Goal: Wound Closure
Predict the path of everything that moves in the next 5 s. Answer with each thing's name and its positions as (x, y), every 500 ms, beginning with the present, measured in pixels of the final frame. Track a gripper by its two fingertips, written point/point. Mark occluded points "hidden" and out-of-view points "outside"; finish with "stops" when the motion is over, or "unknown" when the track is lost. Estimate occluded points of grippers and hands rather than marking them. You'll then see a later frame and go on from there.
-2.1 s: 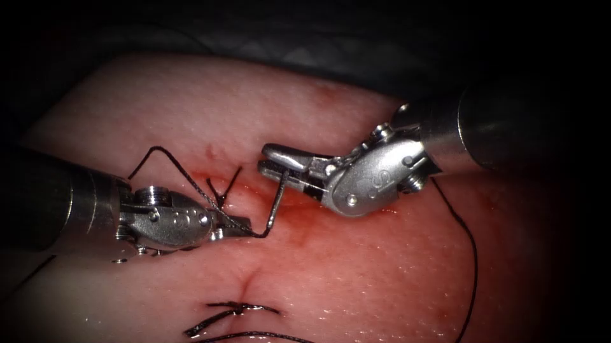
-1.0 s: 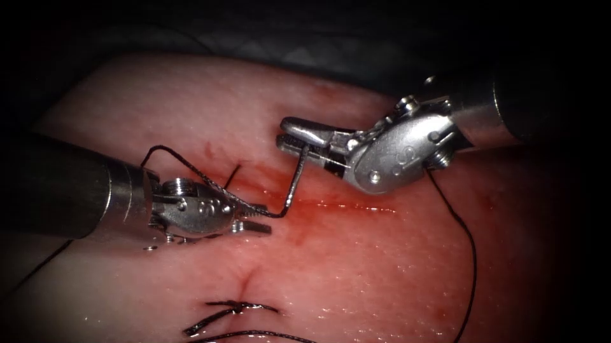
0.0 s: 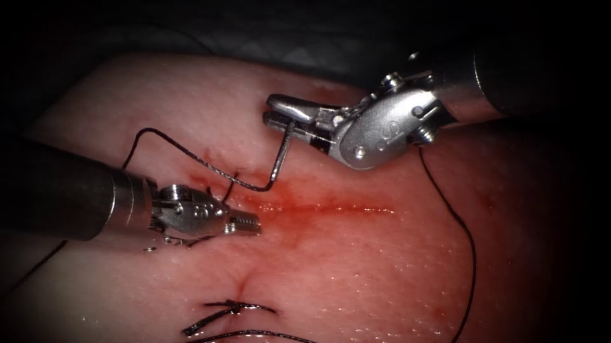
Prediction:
curved suture needle: (284, 150) (281, 150) (278, 151) (276, 151) (272, 157) (262, 175) (249, 199) (251, 211) (258, 215) (266, 199) (265, 180)
black suture thread: (129, 158) (126, 157) (124, 157) (123, 156) (121, 158) (121, 164) (123, 173) (128, 177) (131, 177) (131, 172) (131, 166)
left gripper: (257, 220)/(260, 231) (262, 228)/(263, 237) (258, 229)/(259, 239) (256, 230)/(257, 239) (254, 230)/(255, 240) (252, 230)/(253, 239) (249, 228)/(250, 237) (250, 227)/(249, 236) (255, 225)/(254, 235) (266, 227)/(266, 235) (275, 229)/(275, 237)
right gripper: (268, 100)/(264, 117) (265, 105)/(261, 121) (264, 108)/(260, 124) (262, 108)/(258, 124) (258, 114)/(255, 129) (249, 132)/(246, 147) (238, 158)/(236, 172) (242, 171)/(239, 186) (253, 180)/(247, 194) (260, 164)/(254, 179) (257, 145)/(252, 161)

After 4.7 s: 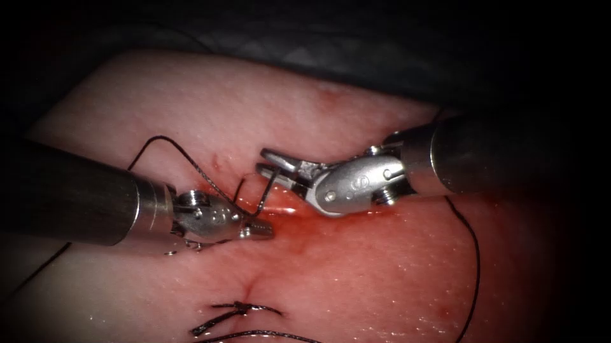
curved suture needle: (269, 189) (263, 174) (266, 169) (271, 165) (277, 162) (275, 163) (268, 177) (261, 193) (261, 190) (263, 187) (265, 184)
black suture thread: (131, 169) (131, 165) (130, 163) (130, 162) (129, 160) (128, 161) (124, 164) (118, 168) (120, 167) (122, 166) (125, 165)
left gripper: (272, 228)/(272, 235) (277, 230)/(277, 238) (275, 232)/(275, 239) (270, 233)/(271, 241) (266, 234)/(267, 243) (259, 235)/(260, 243) (254, 235)/(254, 243) stops
right gripper: (262, 152)/(256, 168) (254, 141)/(249, 156) (255, 132)/(252, 146) (259, 125)/(256, 137) (264, 118)/(261, 128) (260, 120)/(257, 128) (250, 136)/(247, 144) (242, 150)/(237, 164) (247, 136)/(238, 157) (250, 132)/(244, 147) (253, 128)/(249, 136)

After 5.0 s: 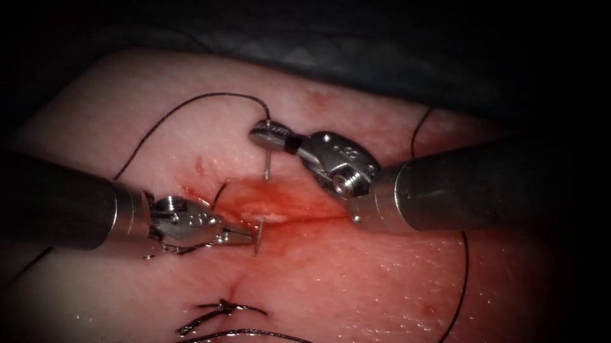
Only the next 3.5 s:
curved suture needle: (265, 184) (263, 192) (265, 196) (267, 200) (269, 204) (274, 202) stops
black suture thread: (125, 165) (121, 172) (120, 177) (119, 181) (118, 186) (123, 185) (127, 185) (130, 179)
left gripper: (251, 232)/(251, 241) (251, 235)/(251, 244) (250, 235)/(249, 251) (249, 235)/(247, 259) (247, 234)/(245, 266) (266, 231)/(263, 279) (285, 227)/(281, 292) (289, 234)/(287, 266)
right gripper: (253, 128)/(249, 136) (247, 143)/(243, 150) (269, 148)/(263, 159) (291, 152)/(284, 169) (313, 157)/(304, 179) (313, 160)/(303, 181) stops

